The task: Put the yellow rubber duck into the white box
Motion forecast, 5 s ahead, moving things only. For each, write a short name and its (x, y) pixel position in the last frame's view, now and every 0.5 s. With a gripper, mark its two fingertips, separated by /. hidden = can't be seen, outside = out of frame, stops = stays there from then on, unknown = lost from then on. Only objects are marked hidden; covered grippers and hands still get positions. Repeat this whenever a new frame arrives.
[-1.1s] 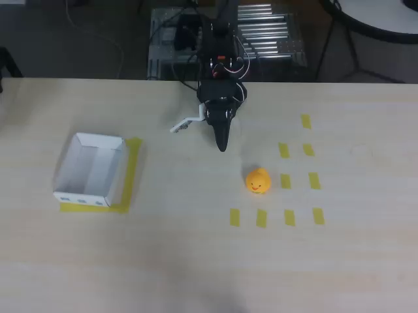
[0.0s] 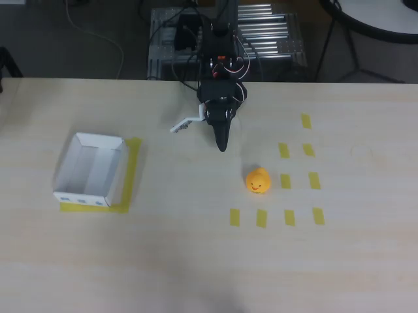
yellow rubber duck: (258, 181) (258, 181) (258, 181) (258, 181) (258, 181) (258, 181) (258, 181) (258, 181) (245, 176) (173, 156) (84, 136)
gripper: (224, 152)/(224, 152) (224, 152)/(224, 152) (224, 152)/(224, 152) (224, 152)/(224, 152) (221, 150)/(221, 150) (224, 149)/(239, 164) (244, 160)/(271, 180) (246, 171)/(268, 187) (248, 177)/(253, 181) (160, 136)/(159, 138) (75, 137)/(70, 138)

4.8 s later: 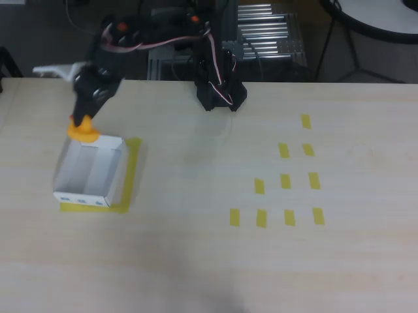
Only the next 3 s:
yellow rubber duck: (84, 130) (84, 146) (85, 162) (88, 171) stops
gripper: (85, 125)/(80, 127) (79, 151)/(75, 154) (85, 157)/(80, 163) (88, 159)/(76, 174) (99, 138)/(82, 142) (206, 141)/(205, 139) (221, 160)/(220, 160)

